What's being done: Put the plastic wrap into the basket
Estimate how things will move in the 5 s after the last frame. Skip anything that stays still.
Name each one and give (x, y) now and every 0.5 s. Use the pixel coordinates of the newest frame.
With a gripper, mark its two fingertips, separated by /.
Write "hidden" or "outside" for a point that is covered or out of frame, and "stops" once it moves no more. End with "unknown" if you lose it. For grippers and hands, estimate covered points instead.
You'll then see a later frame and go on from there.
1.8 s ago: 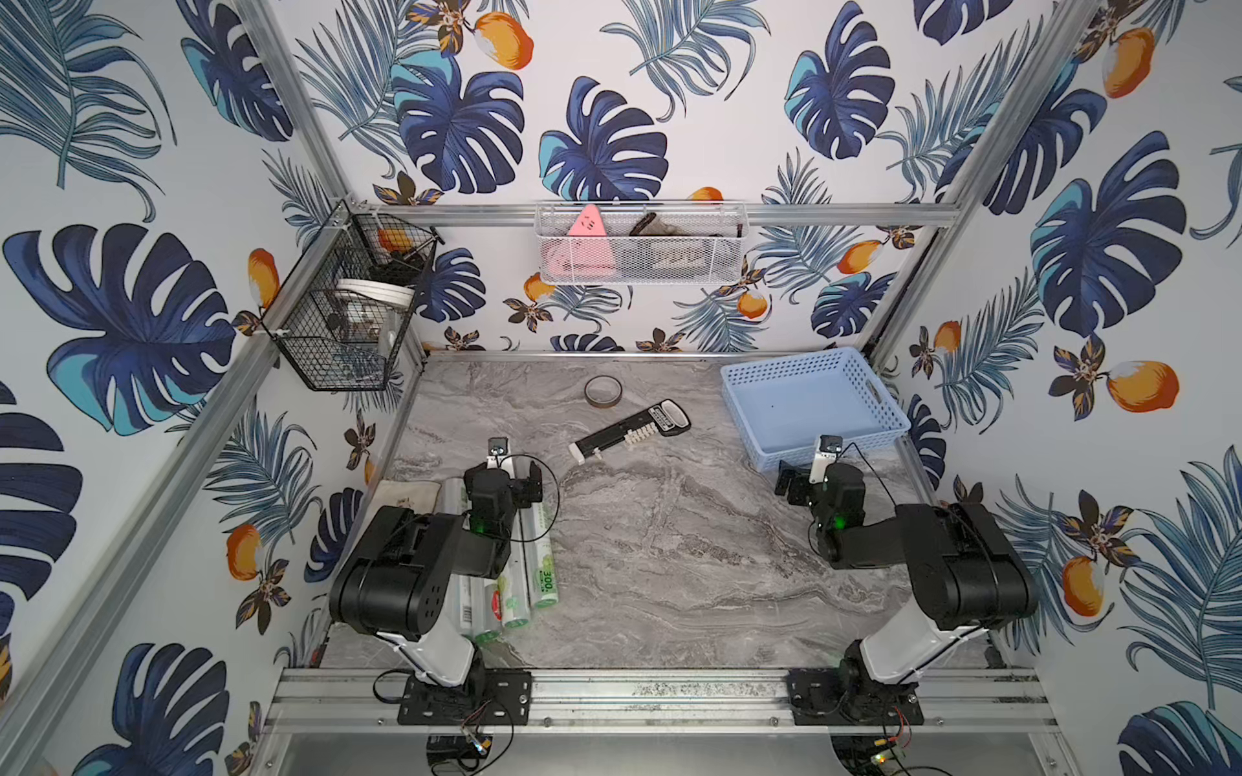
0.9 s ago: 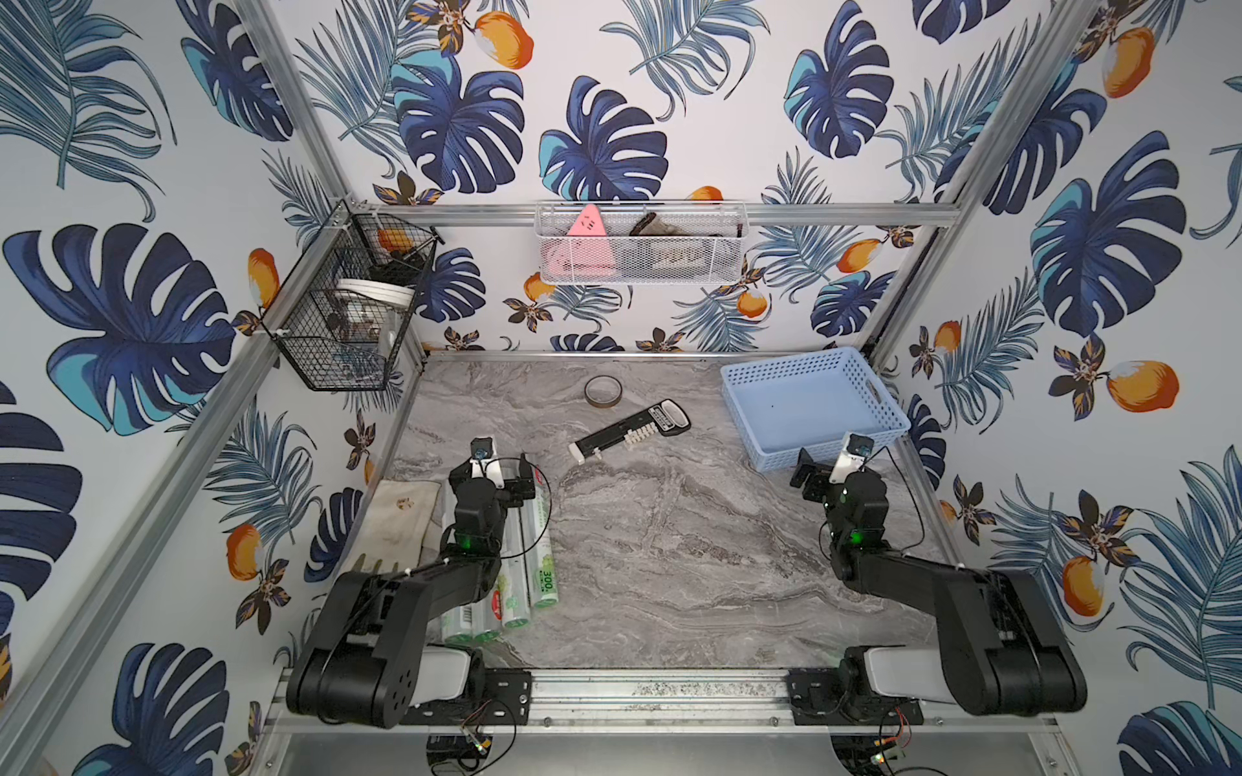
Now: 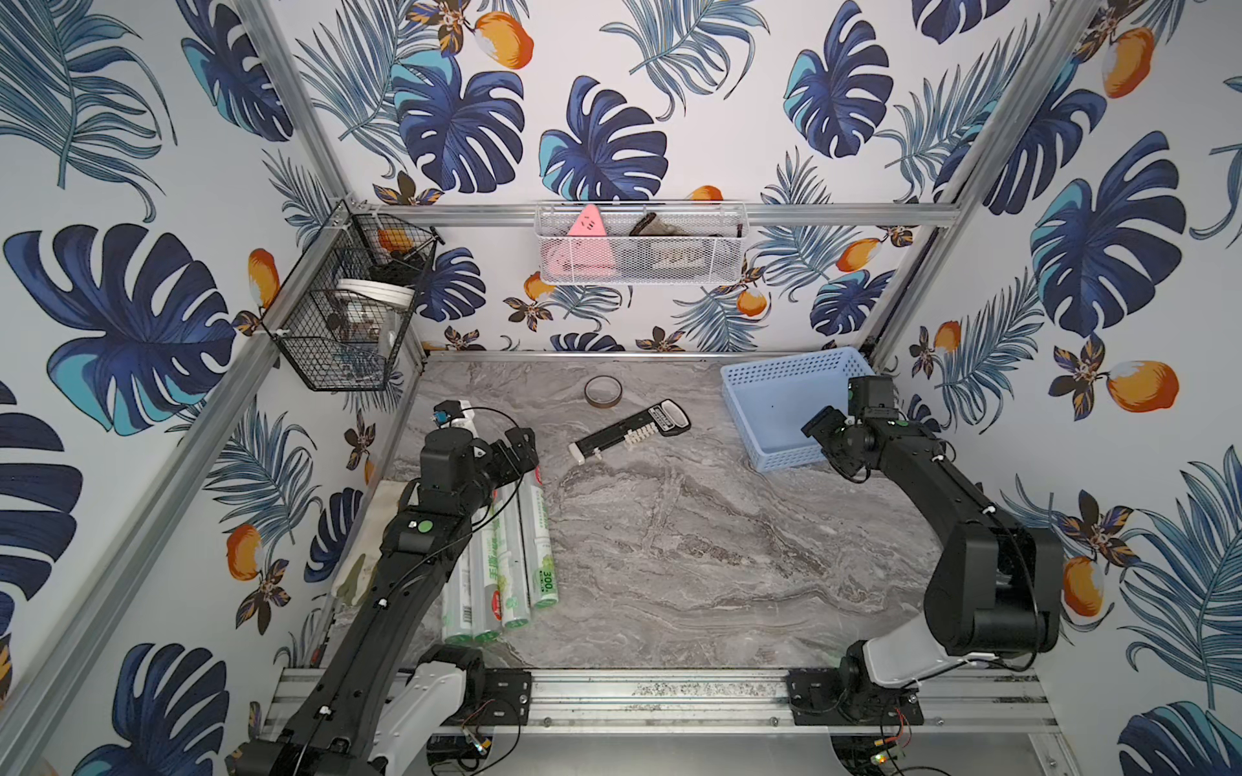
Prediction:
light blue plastic basket: (813, 407) (813, 407) (813, 415) (788, 441) (760, 469) (718, 505) (682, 521) (671, 515) stops
robot's left gripper: (488, 451)/(532, 432) (494, 469)/(537, 450) (497, 471)/(540, 452) (499, 472)/(542, 453) (504, 473)/(545, 454) (506, 473)/(548, 455) (513, 476)/(553, 458) (524, 493)/(564, 474) (528, 512)/(568, 498) (524, 518)/(556, 507) (526, 516)/(556, 507)
robot's right gripper: (808, 429)/(834, 457) (804, 444)/(825, 469) (815, 457)/(828, 471) (823, 492)/(830, 498) (790, 530)/(794, 533) (774, 571)/(779, 573) (742, 574)/(747, 574) (735, 561)/(739, 561) (733, 550)/(746, 551) (734, 511)/(755, 512) (705, 502)/(726, 505)

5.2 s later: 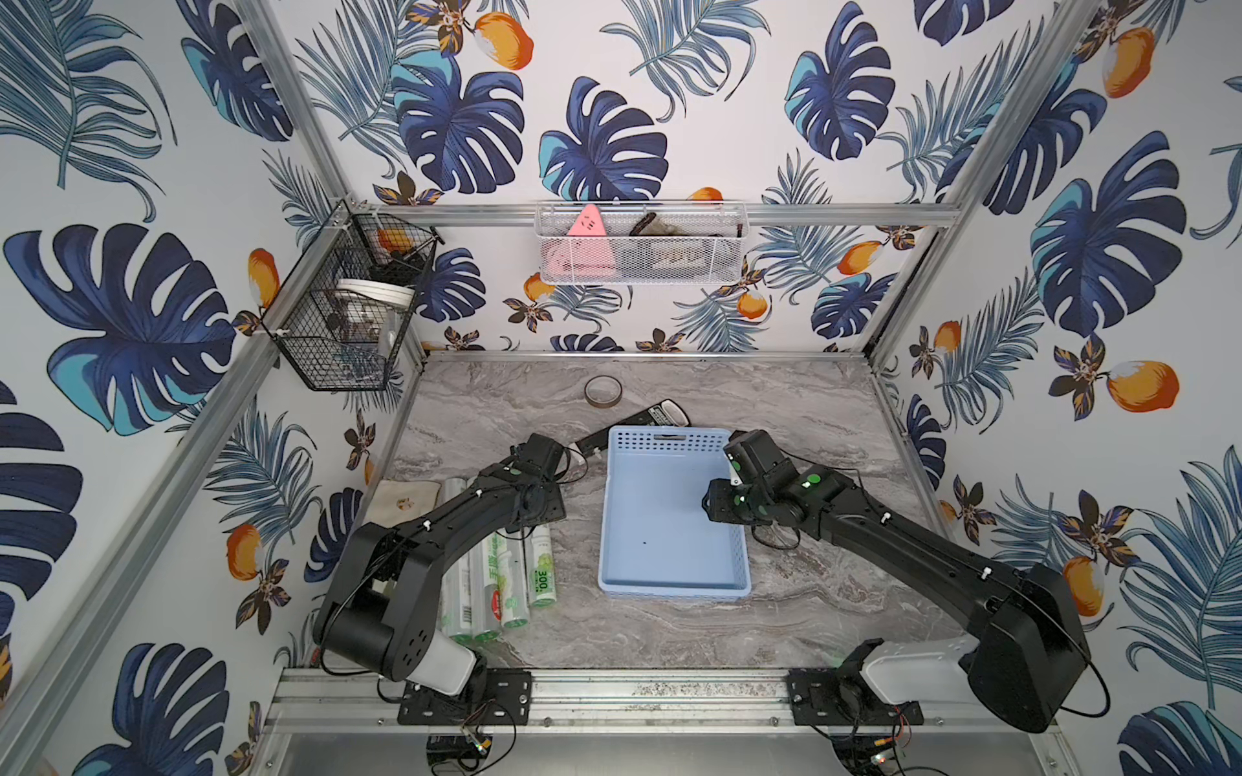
plastic wrap roll with green 300 label: (538, 533) (543, 532) (551, 522) (580, 497) (636, 499) (675, 501) (694, 506) (702, 512) (707, 516) (713, 518) (718, 520)
robot's left gripper: (523, 517)/(554, 509) (531, 524)/(558, 517) (538, 510)/(563, 504) (569, 481)/(595, 474) (625, 483)/(651, 479) (669, 487)/(695, 484) (685, 494)/(709, 490) (693, 500)/(717, 495) (696, 513)/(719, 508) (704, 516)/(727, 511) (705, 518)/(730, 511)
robot's right gripper: (703, 503)/(725, 506) (698, 505)/(722, 508) (687, 501)/(720, 505) (665, 490)/(694, 495) (670, 482)/(698, 489) (713, 476)/(741, 489) (722, 487)/(751, 501) (730, 493)/(762, 507) (732, 504)/(764, 518) stops

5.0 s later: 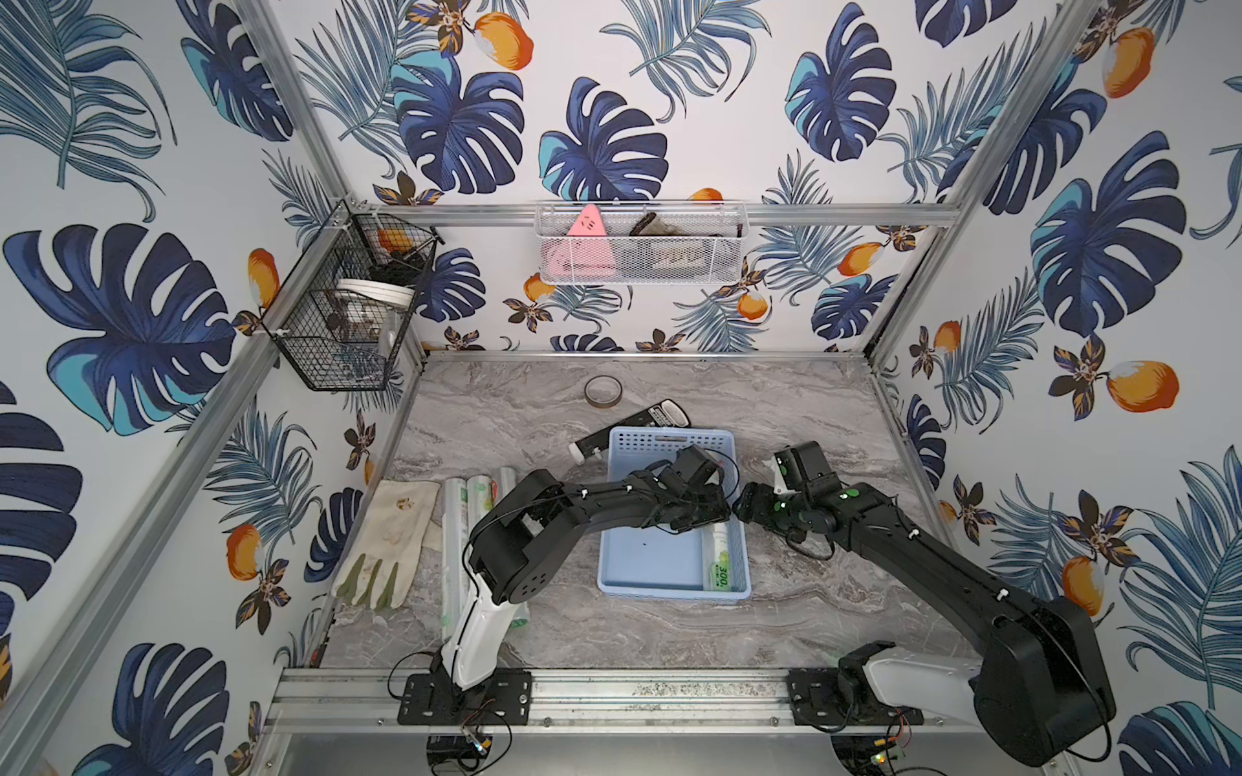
plastic wrap roll with yellow-green print: (510, 545) (510, 545) (510, 545) (510, 545) (510, 545) (510, 545) (510, 545) (518, 544) (529, 539) (537, 526) (572, 504)
robot's left gripper: (705, 518)/(731, 511) (703, 515)/(733, 507) (683, 497)/(718, 492) (574, 478)/(623, 473) (482, 536)/(531, 514) (495, 536)/(530, 516) (497, 534)/(528, 517) (503, 537)/(532, 522) (512, 538)/(537, 525) (525, 521)/(550, 511) (562, 492)/(589, 485)
robot's right gripper: (733, 507)/(766, 521) (734, 506)/(767, 520) (727, 493)/(761, 506) (656, 498)/(693, 499) (592, 526)/(634, 513) (572, 535)/(615, 519) (565, 536)/(609, 520) (567, 536)/(611, 521) (574, 537)/(618, 522) (603, 521)/(650, 509) (636, 505)/(681, 503)

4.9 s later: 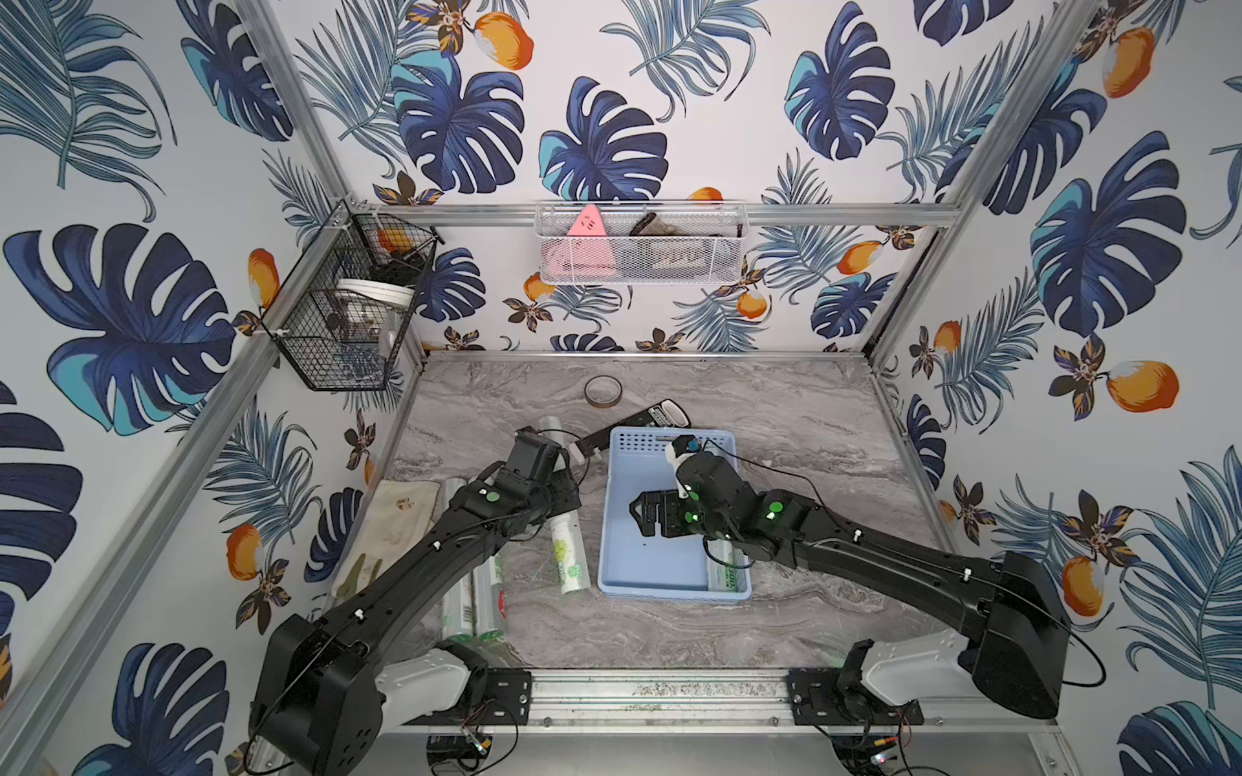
plastic wrap roll with yellow-green print: (561, 504) (617, 501) (650, 499) (666, 500) (671, 506) (675, 512) (679, 516) (681, 516) (684, 516) stops
robot's left gripper: (550, 497)/(577, 488) (610, 489)/(637, 486) (644, 490)/(670, 488) (658, 492)/(683, 488) (664, 499)/(689, 495) (672, 508)/(696, 503) (676, 516)/(700, 510) stops
robot's right gripper: (631, 508)/(677, 503) (661, 490)/(704, 495) (683, 489)/(725, 498) (696, 489)/(737, 501) (697, 495)/(739, 507) (703, 498)/(747, 512) (703, 501)/(747, 516) (706, 505)/(750, 522) stops

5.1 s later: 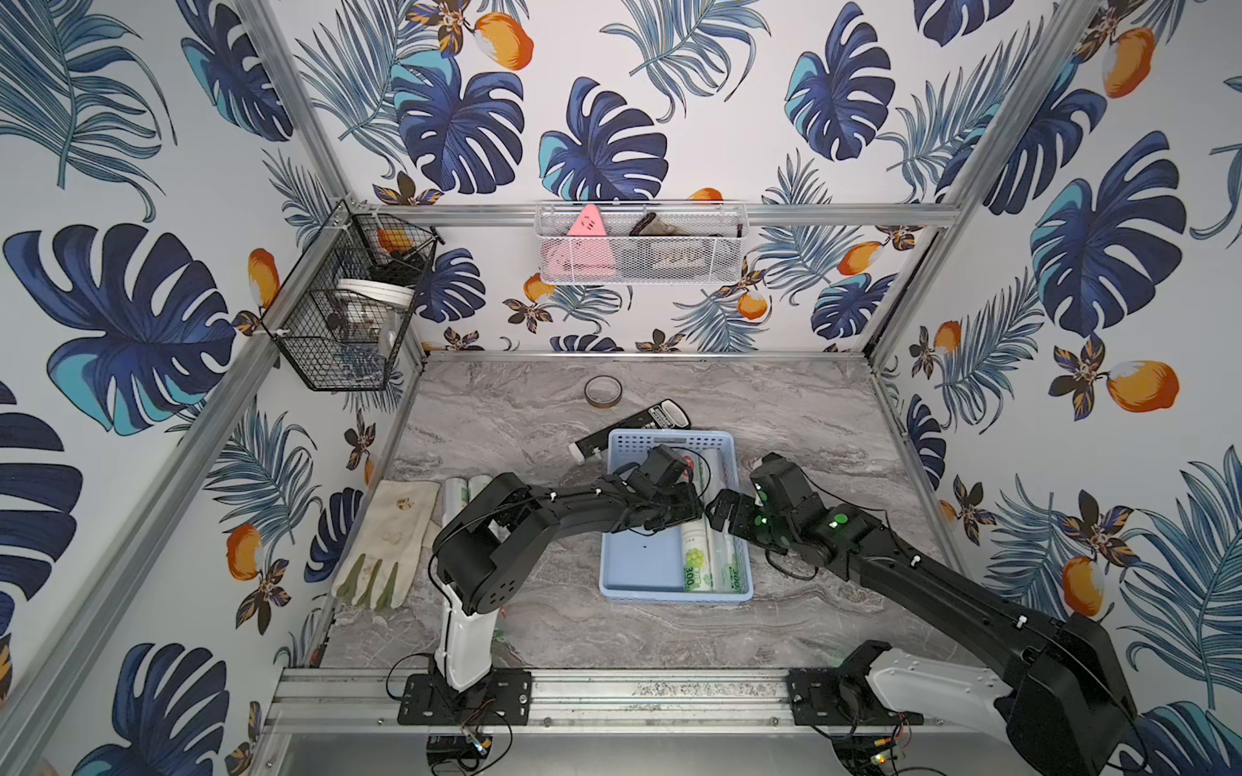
plastic wrap roll with green and white label: (483, 557) (483, 557) (483, 557) (483, 557) (483, 557) (483, 557) (484, 557) (493, 554) (506, 551) (520, 548) (532, 530)
robot's left gripper: (679, 516)/(704, 508) (678, 513)/(705, 505) (663, 505)/(691, 499) (590, 494)/(619, 488) (487, 515)/(512, 500) (470, 537)/(494, 517) (471, 540)/(502, 516) (480, 544)/(510, 521) (494, 541)/(520, 523) (505, 538)/(528, 523) (515, 516)/(539, 502)
robot's right gripper: (707, 509)/(751, 527) (707, 508)/(751, 526) (699, 507)/(741, 522) (645, 514)/(686, 514) (575, 524)/(617, 515) (544, 545)/(587, 531) (544, 546)/(588, 533) (546, 547)/(590, 534) (550, 547)/(594, 534) (557, 543)/(602, 530) (584, 530)/(630, 520)

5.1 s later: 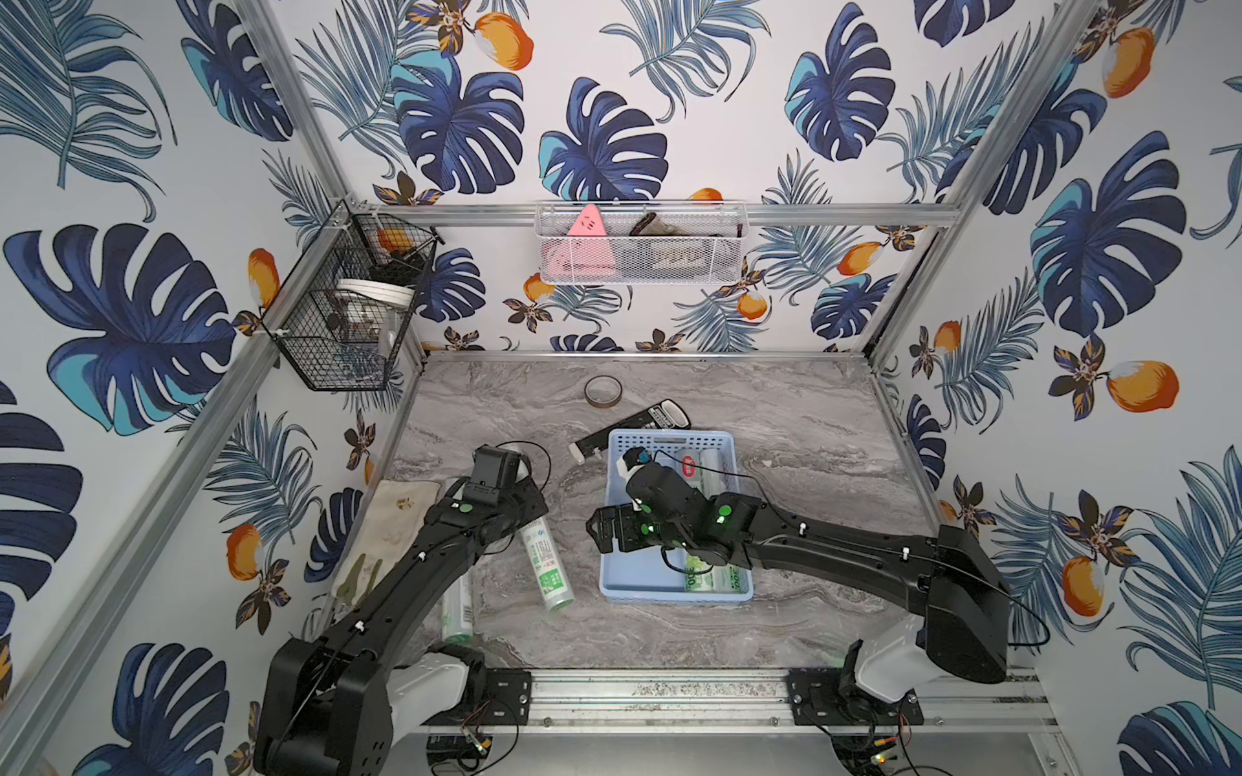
plastic wrap roll with green and white label: (534, 528) (565, 506) (611, 504) (652, 508) (661, 506) (664, 505) (664, 509) (664, 514) stops
robot's left gripper: (519, 511)/(543, 497) (556, 485)/(582, 476) (605, 480)/(633, 476) (645, 486)/(673, 485) (657, 489)/(683, 486) (656, 491)/(682, 486) (650, 494)/(675, 489) (653, 499)/(678, 494) (653, 503)/(678, 498) (653, 500)/(681, 494) (644, 490)/(674, 484)
robot's right gripper: (587, 527)/(634, 517) (609, 513)/(656, 507) (635, 498)/(681, 498) (674, 487)/(716, 496) (681, 490)/(722, 502) (679, 494)/(721, 505) (684, 502)/(726, 516) stops

